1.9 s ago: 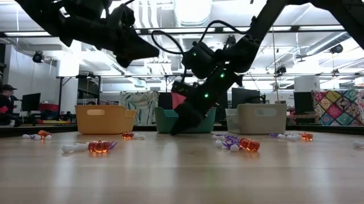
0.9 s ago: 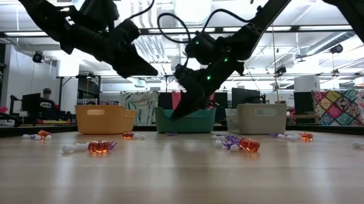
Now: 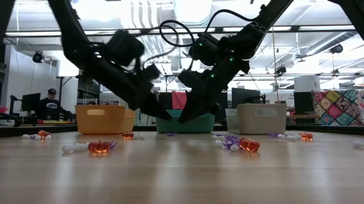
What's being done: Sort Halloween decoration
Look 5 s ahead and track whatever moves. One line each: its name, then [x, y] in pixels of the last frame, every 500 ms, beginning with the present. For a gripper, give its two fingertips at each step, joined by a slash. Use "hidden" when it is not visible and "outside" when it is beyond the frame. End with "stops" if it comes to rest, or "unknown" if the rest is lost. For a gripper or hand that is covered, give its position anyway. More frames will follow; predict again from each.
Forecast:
purple toy spider: [171, 134] [171, 134] [172, 134] [171, 124] [171, 114] [180, 80] [174, 95] [175, 109] hidden hidden hidden
robot's left gripper: [170, 119]/[171, 119] [165, 135]/[166, 135] [165, 135]/[165, 135] [165, 135]/[165, 135] [160, 95]/[161, 95] [144, 55]/[145, 55] [136, 71]/[137, 71] [136, 71]/[136, 71] [139, 69]/[139, 68] [144, 64]/[145, 63] [123, 79]/[123, 78]
robot's right gripper: [181, 122]/[181, 122] [176, 122]/[179, 124] [170, 130]/[176, 134] [169, 134]/[170, 134] [172, 112]/[172, 112] [180, 78]/[180, 78] [173, 96]/[173, 96] [178, 110]/[178, 110] [179, 103]/[182, 104] [181, 88]/[183, 89] [199, 81]/[199, 83]

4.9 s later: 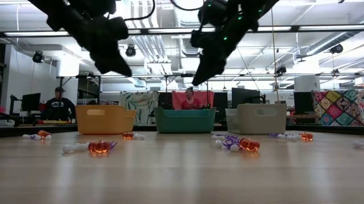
robot's left gripper: [129, 75]/[129, 74] [109, 80]/[108, 79] [125, 98]/[125, 97] [140, 117]/[139, 116] [140, 127]/[139, 127] [140, 127]/[138, 127] [141, 127]/[140, 127] [139, 132]/[137, 132] [138, 142]/[137, 143] [138, 138]/[138, 138] [143, 88]/[143, 88]
robot's right gripper: [194, 84]/[195, 85] [213, 76]/[213, 77] stops

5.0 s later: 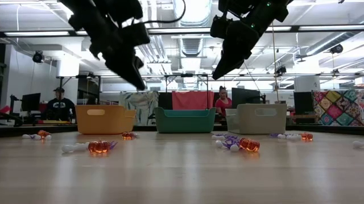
robot's left gripper: [143, 88]/[143, 88] [129, 79]/[129, 79] [112, 102]/[112, 102] [114, 118]/[114, 118] [115, 118]/[115, 119] [120, 110]/[120, 110] [137, 87]/[137, 87] [158, 61]/[158, 60] [181, 61]/[181, 60] [202, 92]/[202, 91] [210, 110]/[211, 111]
robot's right gripper: [214, 77]/[214, 79] [214, 78]/[214, 79] [212, 76]/[212, 77] [208, 73]/[207, 74] [208, 73]/[208, 74] [208, 74]/[208, 75] [212, 76]/[213, 78] [220, 83]/[222, 85] [233, 90]/[235, 92] [251, 107]/[252, 108] [239, 118]/[239, 119]

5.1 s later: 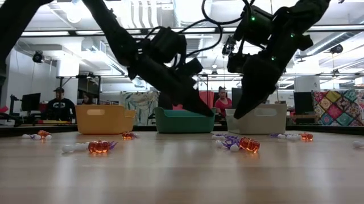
robot's left gripper: [211, 114]/[212, 114] [214, 126]/[215, 126] [213, 130]/[214, 131] [211, 132]/[212, 132] [212, 128]/[213, 129] [215, 133]/[216, 133] [215, 137]/[215, 137] stops
robot's right gripper: [236, 117]/[236, 118] [234, 117]/[235, 118] [233, 117]/[236, 119] [233, 117]/[236, 119] [227, 122]/[233, 125] [223, 125]/[231, 129] [222, 134]/[230, 138] [220, 129]/[228, 133] [223, 131]/[231, 135] [222, 129]/[230, 132] [218, 131]/[226, 135]

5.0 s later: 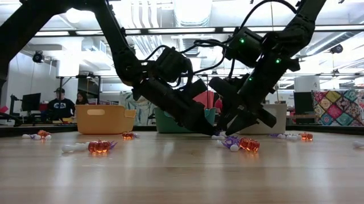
purple toy spider: [220, 134] [219, 133] [218, 130] [217, 126] [215, 135] stops
robot's left gripper: [214, 138]/[215, 138] [214, 138]/[215, 138] [213, 135]/[213, 136] [208, 127]/[209, 127] [206, 120]/[207, 120] [205, 122]/[205, 122] [209, 131]/[209, 132] [209, 137]/[209, 137] [209, 131]/[209, 131] [209, 137]/[209, 137] [209, 137]/[209, 138]
robot's right gripper: [218, 131]/[226, 135] [219, 133]/[222, 134] [221, 133]/[221, 133] [219, 124]/[219, 124] [218, 122]/[218, 122] [223, 115]/[223, 115] [223, 115]/[223, 115] [220, 120]/[225, 124] [218, 126]/[227, 130] [215, 128]/[223, 132] [217, 126]/[223, 128]

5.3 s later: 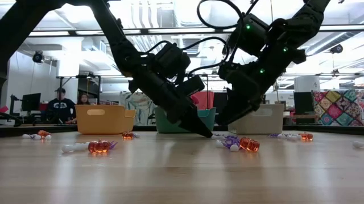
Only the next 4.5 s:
purple toy spider: [218, 135] [218, 135] [219, 135] [219, 132] [215, 120] [211, 109] [203, 98] [187, 87] [187, 94] [195, 111]
robot's left gripper: [209, 137]/[209, 138] [210, 129]/[211, 129] [213, 135]/[213, 135] [212, 137]/[212, 138] [212, 138]/[212, 138] [204, 130]/[204, 130] [184, 76]/[183, 76] [164, 57]/[164, 57] [146, 46]/[145, 46] [141, 41]/[141, 40]
robot's right gripper: [219, 125]/[222, 126] [219, 125]/[225, 129] [218, 124]/[225, 128] [217, 133]/[223, 137] [218, 133]/[219, 134] [215, 124]/[215, 124] [202, 87]/[202, 87] [184, 74]/[185, 74] [182, 97]/[182, 97] [196, 109]/[196, 109]

